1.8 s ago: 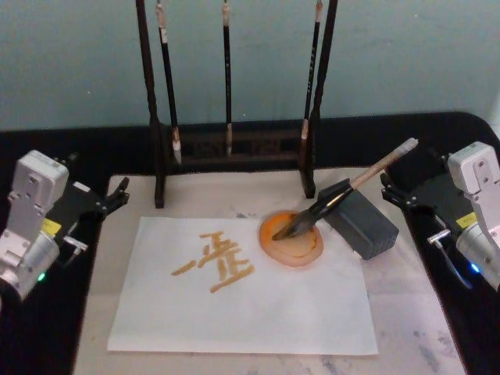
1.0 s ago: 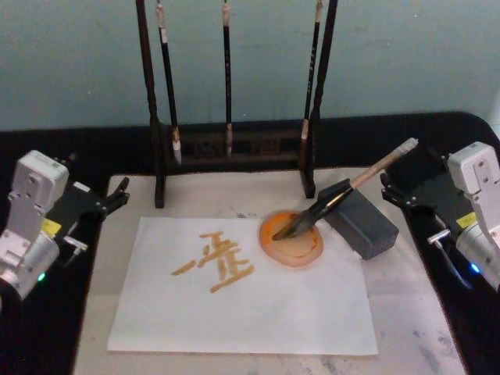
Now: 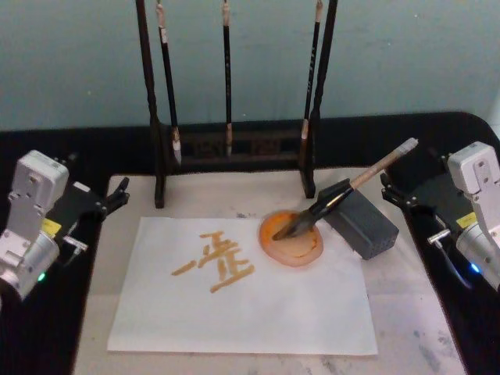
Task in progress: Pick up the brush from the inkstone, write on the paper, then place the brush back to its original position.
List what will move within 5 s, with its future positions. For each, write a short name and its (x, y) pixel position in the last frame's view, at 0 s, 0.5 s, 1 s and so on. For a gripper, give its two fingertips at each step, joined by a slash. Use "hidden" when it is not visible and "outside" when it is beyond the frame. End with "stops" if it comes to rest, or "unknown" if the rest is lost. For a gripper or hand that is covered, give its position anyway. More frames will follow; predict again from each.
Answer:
robot's right gripper: (383, 174)/(428, 148) (383, 174)/(428, 148) (381, 174)/(427, 149) (378, 169)/(422, 161) (371, 162)/(406, 170) (364, 159)/(393, 174) (361, 154)/(387, 173) (363, 153)/(388, 174) (363, 152)/(387, 173) (364, 153)/(386, 171) (371, 158)/(380, 167)

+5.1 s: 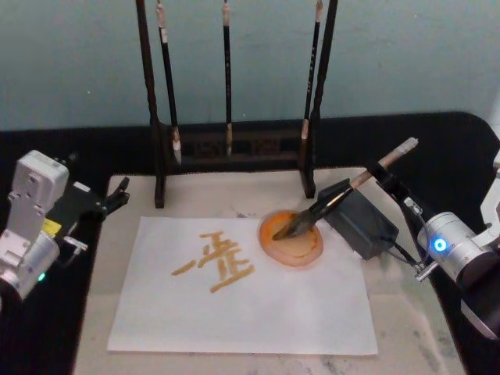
large wooden-handled calligraphy brush: (344, 191) (344, 191) (344, 188) (341, 165) (320, 140) (277, 144) (240, 164) (218, 174) (201, 179) (192, 184) (189, 189)
robot's right gripper: (372, 160)/(380, 166) (374, 161)/(379, 165) (374, 160)/(378, 164) (370, 136)/(374, 139) (345, 99)/(350, 100) (291, 100)/(298, 97) (245, 123)/(251, 119) (218, 138)/(224, 132) (198, 145)/(204, 139) (186, 153)/(191, 146) (184, 163)/(190, 155)

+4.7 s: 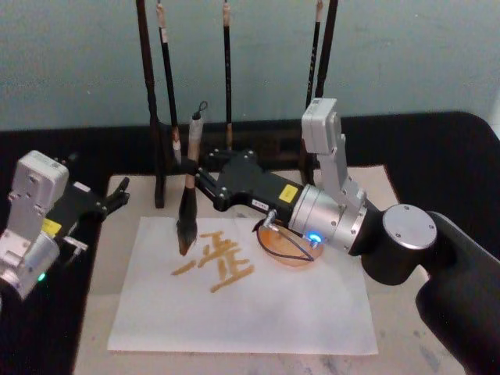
large wooden-handled calligraphy brush: (190, 187) (189, 191) (188, 195) (187, 200) (187, 211) (188, 219) (201, 187) (242, 142) (290, 130) (325, 143) (339, 162)
robot's right gripper: (184, 157)/(190, 150) (182, 162)/(187, 155) (180, 165)/(186, 158) (179, 174)/(184, 166) (177, 184)/(182, 176) (179, 196)/(184, 187) (191, 164)/(196, 156) (247, 103)/(254, 97) (321, 88)/(327, 88) (354, 106)/(358, 108) (370, 131)/(374, 134)

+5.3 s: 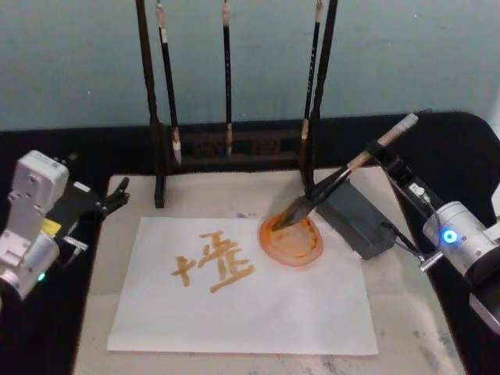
large wooden-handled calligraphy brush: (342, 173) (345, 180) (345, 186) (344, 188) stops
robot's right gripper: (373, 141)/(376, 146) (376, 151)/(380, 156) (376, 155)/(379, 160) (374, 158)/(377, 163) (374, 158)/(377, 163) (369, 151)/(379, 166) (366, 147)/(383, 172) (370, 152)/(387, 176) (379, 161)/(403, 182) (355, 153)/(396, 156) (330, 176)/(377, 159)

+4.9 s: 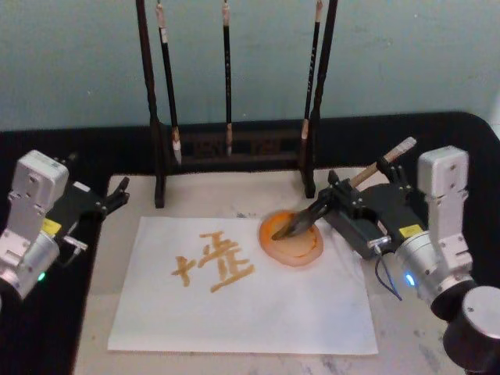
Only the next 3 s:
robot's right gripper: (331, 172)/(379, 157) (326, 193)/(373, 171) (327, 200)/(374, 178) stops

